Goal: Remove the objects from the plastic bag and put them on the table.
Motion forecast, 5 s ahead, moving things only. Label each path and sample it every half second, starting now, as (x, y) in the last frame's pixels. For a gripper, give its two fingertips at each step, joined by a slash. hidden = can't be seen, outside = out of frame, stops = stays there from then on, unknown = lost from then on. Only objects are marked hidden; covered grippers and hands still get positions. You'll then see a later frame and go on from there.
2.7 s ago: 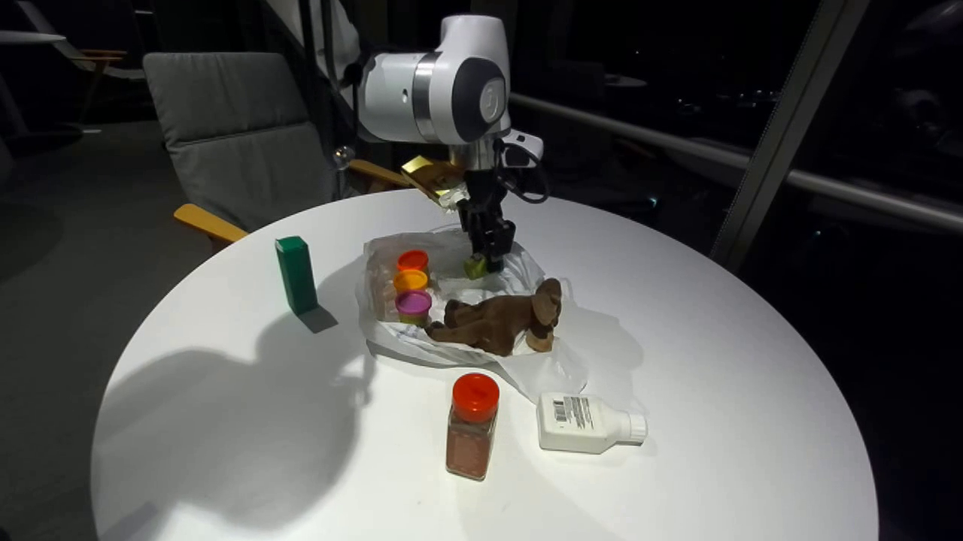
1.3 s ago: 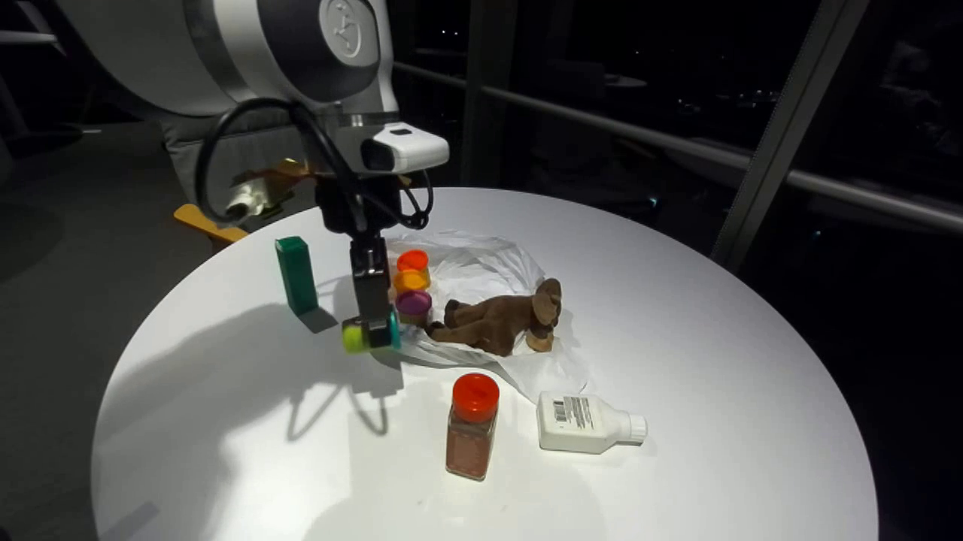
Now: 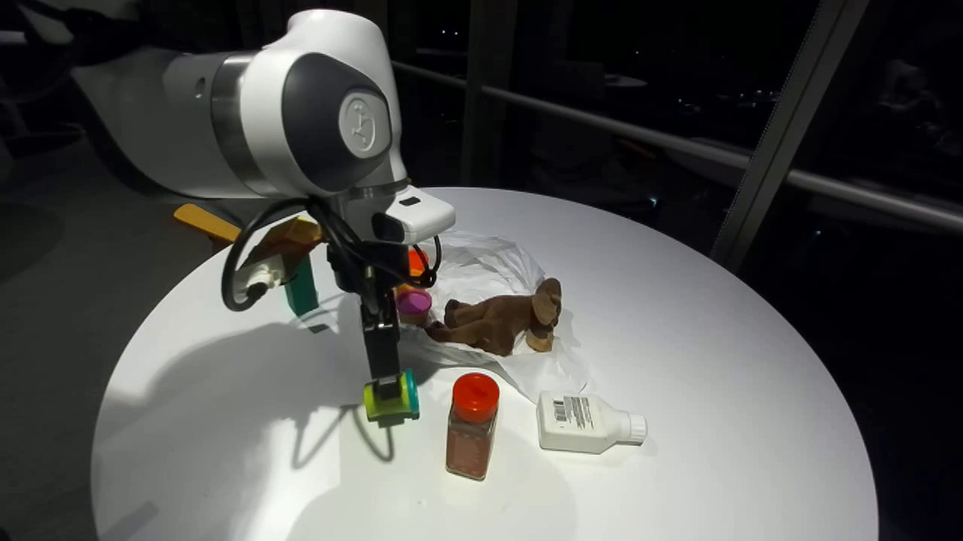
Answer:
dough tub with red lid: (412, 269) (412, 269) (412, 269) (412, 269) (412, 269) (412, 269) (412, 269) (412, 269) (415, 269) (409, 265) (392, 256)
gripper: (391, 394)/(387, 358) (429, 306)/(416, 272) (424, 266)/(399, 242) (426, 268)/(392, 249) (437, 262)/(401, 245) (452, 267)/(416, 251) (448, 267)/(411, 250) (440, 272)/(403, 255) (437, 278)/(406, 264) (435, 275)/(415, 265) (469, 232)/(448, 223)

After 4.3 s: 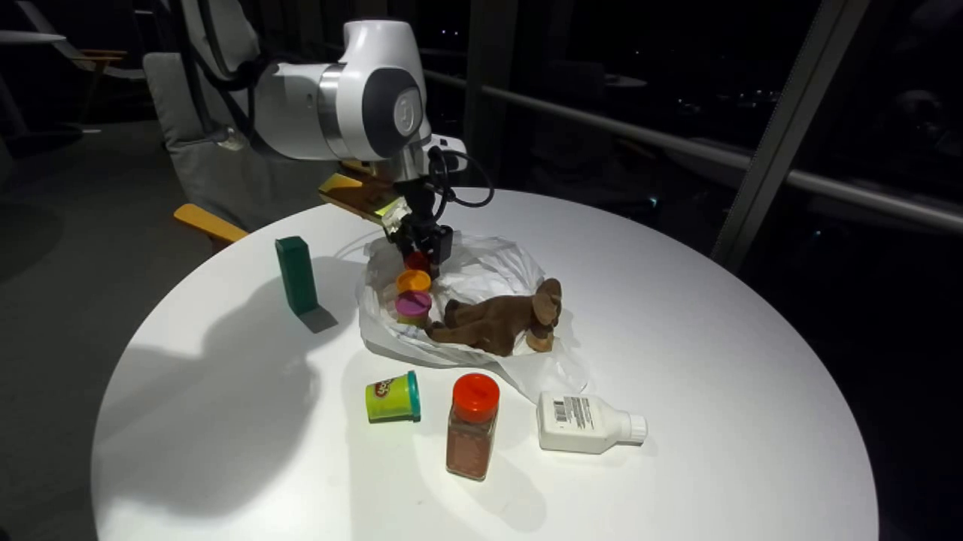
dough tub with red lid: (417, 269) (400, 260) (383, 251) (362, 253) (320, 303) (294, 316) (285, 328) stops
gripper: (433, 277)/(412, 267) (452, 255)/(431, 246) (461, 223)/(440, 216) (365, 251)/(349, 244) (325, 306)/(312, 294) (296, 318)/(283, 305) (293, 330)/(278, 317) (295, 336)/(274, 321) (319, 313)/(288, 294) (376, 272)/(346, 251) (403, 279)/(369, 257)

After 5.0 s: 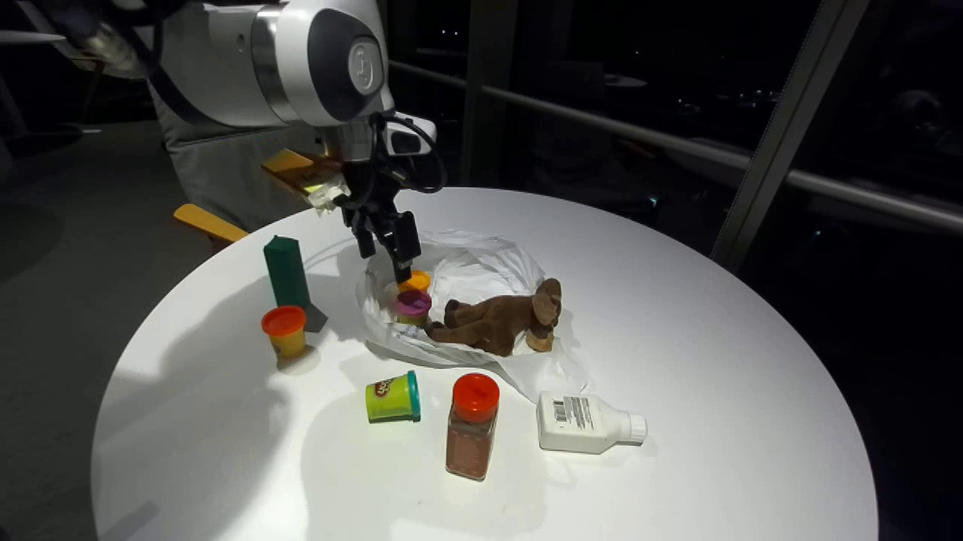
gripper: (403, 279)/(369, 257) (419, 279)/(381, 260) (436, 271)/(397, 255) (444, 285)/(401, 271) (441, 291)/(410, 280) (450, 283)/(428, 276) (472, 238)/(452, 234) (441, 254)/(404, 241) (444, 281)/(402, 264) (444, 293)/(401, 275) (444, 302)/(404, 284)

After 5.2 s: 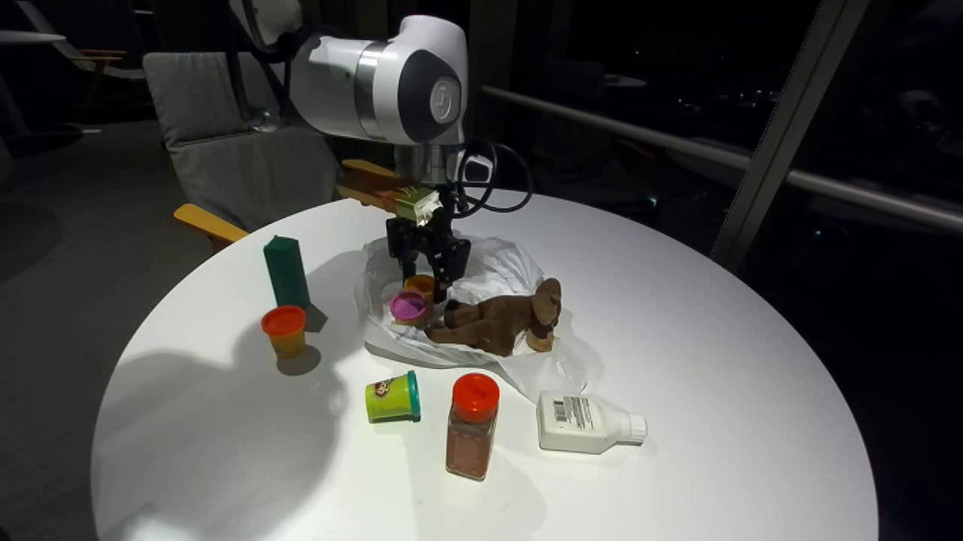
dough tub with orange lid: (420, 293) (429, 276) (421, 254) (374, 277) (335, 331) (326, 359) (327, 368) stops
gripper: (440, 301)/(410, 287) (443, 287)/(420, 276) (451, 239)/(430, 228) (371, 284)/(352, 269) (334, 337)/(318, 319) (334, 367)/(320, 348) (355, 355)/(331, 322) (402, 297)/(372, 269) (414, 311)/(380, 284) (419, 317)/(385, 289) (426, 325)/(393, 299)

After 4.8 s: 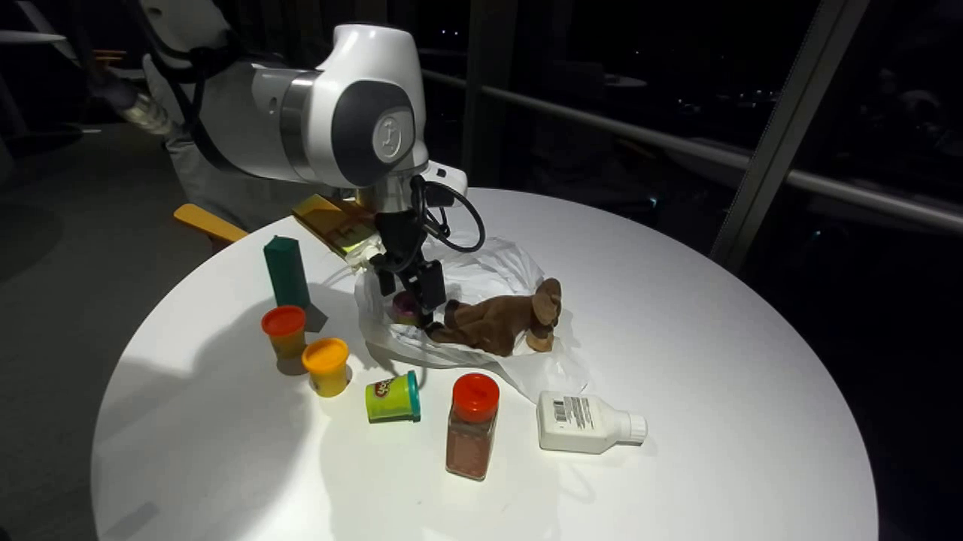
dough tub with orange lid: (327, 368) (327, 368) (327, 368) (327, 368) (327, 368) (327, 368) (327, 368) (333, 365) (345, 360) (355, 350) (355, 350)
dough tub with purple lid: (409, 311) (411, 310) (418, 283) (397, 272) (325, 305) (298, 370) (299, 397) (304, 403) stops
gripper: (424, 322)/(389, 294) (421, 324)/(400, 307) (434, 305)/(415, 292) (422, 270)/(404, 255) (326, 315)/(312, 293) (302, 390)/(293, 361) (298, 416)/(289, 385) (315, 426)/(301, 396) (341, 410)/(310, 362) (402, 340)/(367, 304) (466, 310)/(431, 278)

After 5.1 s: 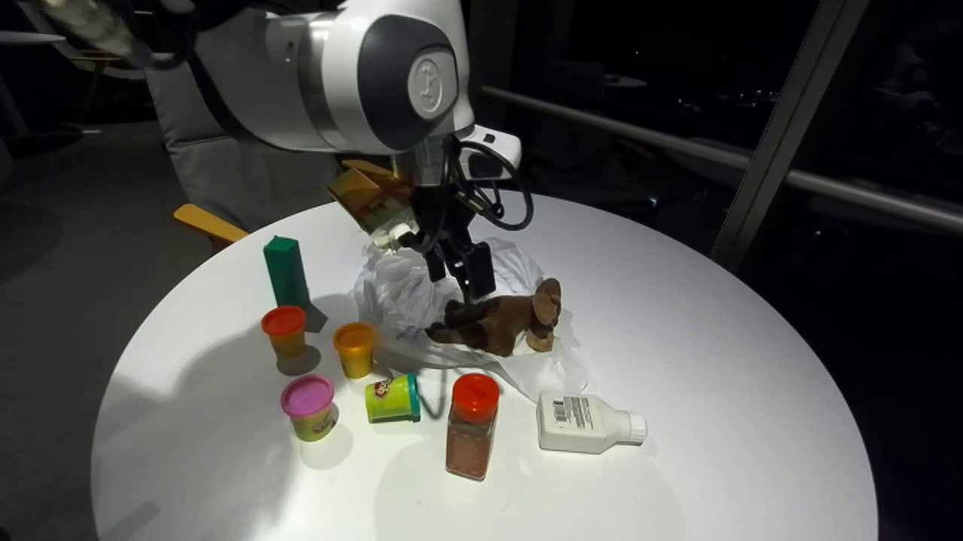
brown plush moose: (501, 319) (501, 319) (513, 322) (524, 313) (539, 267) (555, 219) (559, 218) (516, 247) (410, 278) (308, 327) (282, 383)
white plastic bag: (463, 308) (463, 308) (468, 314) (479, 310) (486, 303) (492, 297) stops
gripper: (472, 312)/(437, 280) (502, 324)/(464, 298) (529, 334)/(488, 314) (533, 323)/(510, 314) (545, 276)/(538, 274) (545, 214)/(538, 212) (566, 213)/(560, 213) (514, 242)/(509, 240) (401, 275)/(399, 271) (293, 320)/(292, 313) (247, 376)/(248, 367)

